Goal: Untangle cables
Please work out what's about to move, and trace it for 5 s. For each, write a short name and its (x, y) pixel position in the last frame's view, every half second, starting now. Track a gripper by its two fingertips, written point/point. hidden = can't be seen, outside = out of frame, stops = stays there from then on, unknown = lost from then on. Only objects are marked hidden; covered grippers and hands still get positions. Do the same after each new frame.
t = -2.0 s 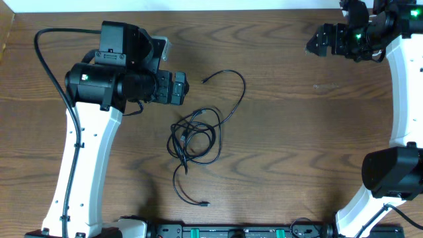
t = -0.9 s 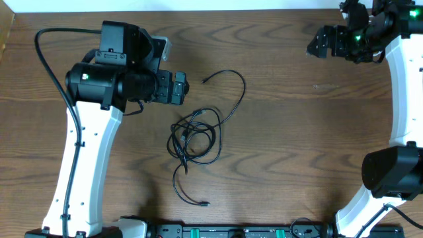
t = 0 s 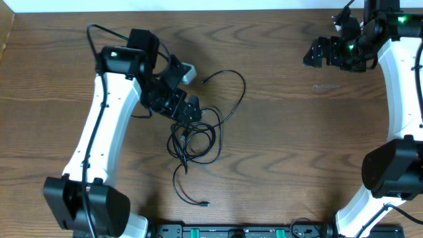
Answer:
short black cable: (210, 120) (210, 120) (210, 120) (210, 118) (217, 99) (221, 91) (214, 98) (215, 91) (225, 81) (240, 74) (265, 86)
long black cable: (192, 147) (193, 147) (193, 148) (196, 141) (211, 105) (220, 89) (209, 90) (201, 73) (192, 57) (164, 51) (125, 76)
robot's left gripper: (175, 108)/(199, 119) (190, 131)/(207, 141) (192, 133)/(206, 142) (200, 134)/(201, 134) (209, 65)/(210, 66) (200, 32)/(201, 33) (199, 26)/(200, 27) (199, 26)/(200, 27) (180, 10)/(181, 10) (72, 6)/(73, 6) (26, 27)/(28, 26)
robot's right gripper: (305, 60)/(334, 64) (305, 60)/(334, 65) (305, 61)/(334, 65) (305, 61)/(334, 65) (281, 58)/(309, 59) (249, 59)/(273, 54) (239, 70)/(252, 60) (221, 90)/(228, 78) (247, 82)/(247, 82) (299, 90)/(299, 90) (325, 101)/(325, 101)

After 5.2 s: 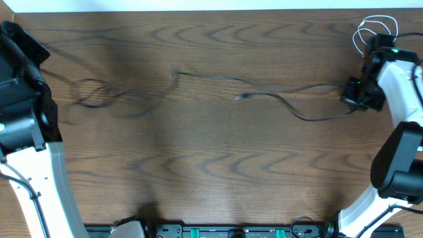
short black cable: (278, 95) (264, 74) (363, 51) hidden (411, 71) (408, 78) (408, 85) (412, 89) stops
long black cable: (99, 89) (93, 99) (139, 116) (179, 108) (196, 105) (198, 104) (198, 104) (204, 105) (219, 106) (228, 106) (235, 106)
robot's left gripper: outside/(0, 37) (81, 40)/(82, 40) (134, 53)/(136, 53) (153, 55)/(154, 55) (185, 55)/(186, 55) (186, 54)/(187, 54) (186, 54)/(187, 54) (188, 54)/(189, 54) (218, 63)/(222, 65) (195, 64)/(224, 70) (151, 73)/(181, 68)
robot's right gripper: (354, 108)/(354, 108) (294, 93)/(294, 93) (372, 8)/(372, 8) outside outside outside outside outside (383, 12)/(416, 23) (336, 23)/(368, 28) (267, 50)/(292, 47)

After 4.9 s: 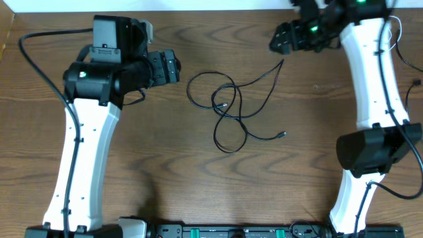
long black cable: (235, 106) (235, 106) (235, 106) (235, 106) (235, 107) (235, 108) (236, 108) (242, 96) (257, 65) (313, 50) (384, 60)
robot's left gripper: (148, 70)/(178, 65) (167, 84)/(189, 80) (176, 94)/(190, 93) (188, 93)/(195, 93) (191, 77)/(192, 77) (191, 56)/(192, 56) (190, 56)/(191, 56) (190, 57)/(191, 57) (184, 60)/(185, 60) (158, 64)/(183, 65) (155, 64)/(183, 65)
robot's right gripper: (272, 46)/(297, 44) (269, 51)/(295, 51) (260, 53)/(286, 51) (255, 55)/(281, 52) (238, 63)/(261, 59) (222, 74)/(242, 70) (224, 83)/(241, 71) (232, 87)/(234, 85) (279, 47)/(279, 47) (315, 24)/(315, 24) outside

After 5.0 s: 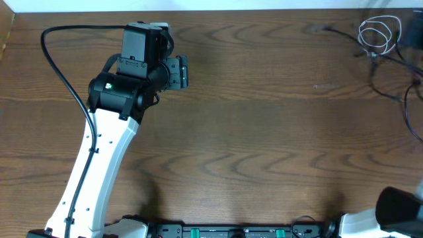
long black cable: (383, 59) (395, 70) (407, 81) (409, 76) (409, 68) (408, 66) (408, 66) (408, 66) (408, 66) hidden (408, 66)
robot's left gripper: (155, 64)/(183, 65) (155, 64)/(183, 66) (155, 64)/(183, 66) (155, 64)/(183, 66) (142, 62)/(175, 63) (131, 69)/(173, 72) stops
robot's right gripper: outside outside outside outside (396, 14)/outside (331, 47)/(368, 49) (310, 60)/(347, 59) (310, 65)/(347, 64) (308, 43)/(347, 33) (301, 72)/(341, 56) (300, 124)/(338, 110)

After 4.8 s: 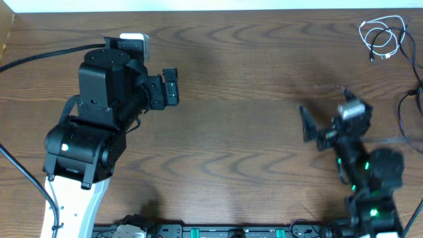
robot's left gripper: (133, 69)/(175, 71) (133, 69)/(175, 71) (133, 69)/(175, 71) (133, 69)/(175, 71) (133, 69)/(175, 71) (133, 80)/(174, 83) (119, 108)/(157, 108) (128, 128)/(164, 132) (131, 133)/(165, 136) stops
robot's right gripper: (301, 107)/(340, 92) (299, 133)/(336, 121) (301, 138)/(338, 129) stops

